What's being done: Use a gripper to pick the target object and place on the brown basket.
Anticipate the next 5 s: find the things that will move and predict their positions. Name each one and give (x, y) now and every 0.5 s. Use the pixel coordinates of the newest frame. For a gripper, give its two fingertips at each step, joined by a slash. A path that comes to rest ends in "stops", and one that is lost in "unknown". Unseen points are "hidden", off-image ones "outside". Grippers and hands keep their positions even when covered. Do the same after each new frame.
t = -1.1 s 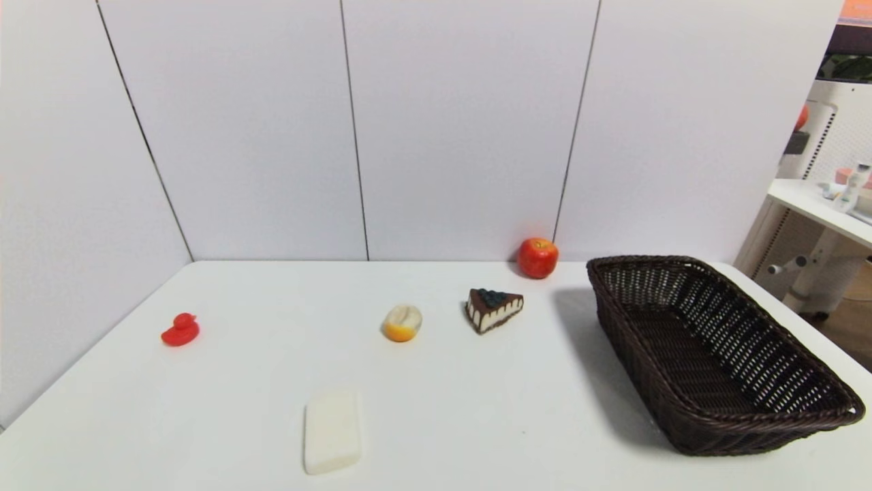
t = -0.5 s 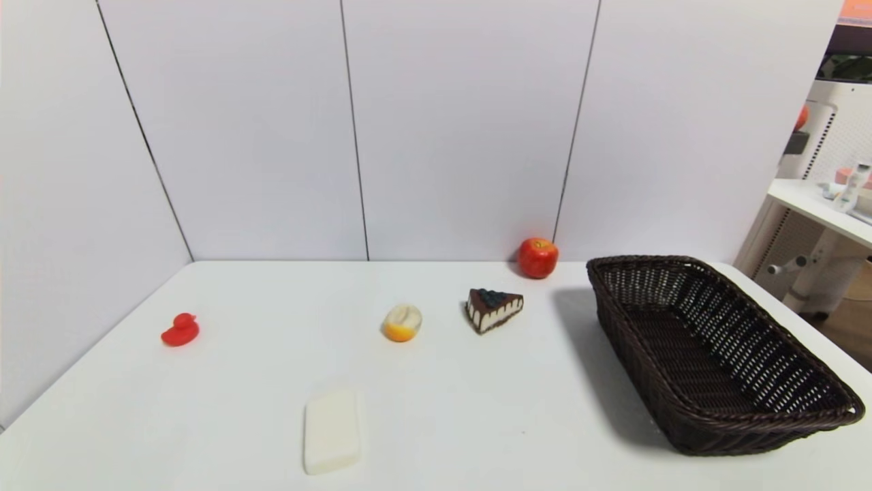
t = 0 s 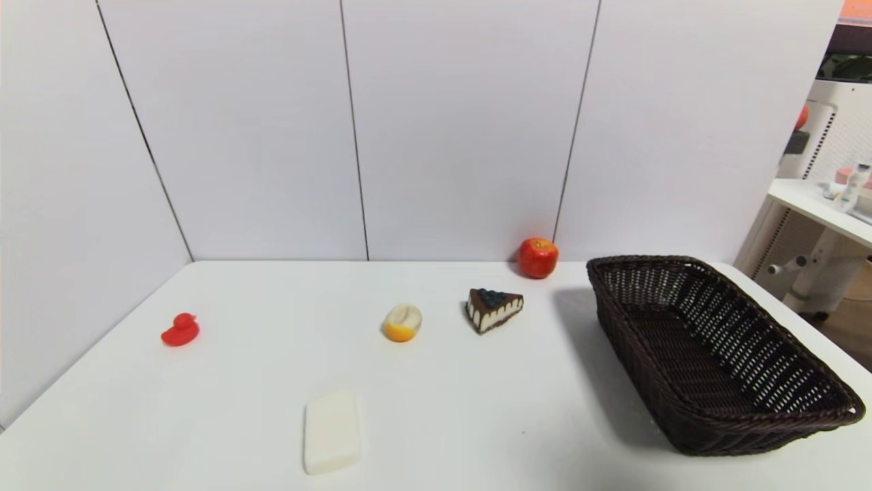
chocolate cake slice: (492, 310) (492, 310) (492, 310) (492, 310) (492, 310) (492, 310) (493, 309) (501, 299) (527, 258) (556, 231) (595, 263)
black robot gripper: outside (561, 170)/(614, 121) (527, 213)/(574, 174) (490, 258)/(531, 231) (458, 299)/(494, 281) (461, 310)/(497, 291) (467, 316)/(497, 299) (482, 304)/(497, 292) (506, 262)/(522, 249) (536, 233)/(554, 219) (596, 253)/(614, 237)

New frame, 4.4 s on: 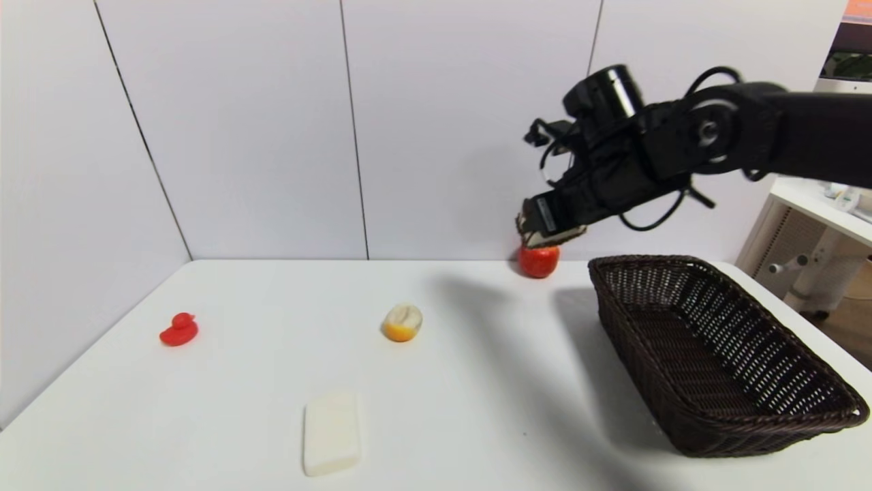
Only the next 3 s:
chocolate cake slice: (548, 225) (587, 257) (626, 288) (652, 313) (652, 323) stops
black robot gripper: (525, 229)/(542, 215) (584, 249)/(602, 233) (643, 269)/(662, 251) (702, 302)/(726, 286) (759, 360)/(801, 354) (827, 436)/(861, 433) outside

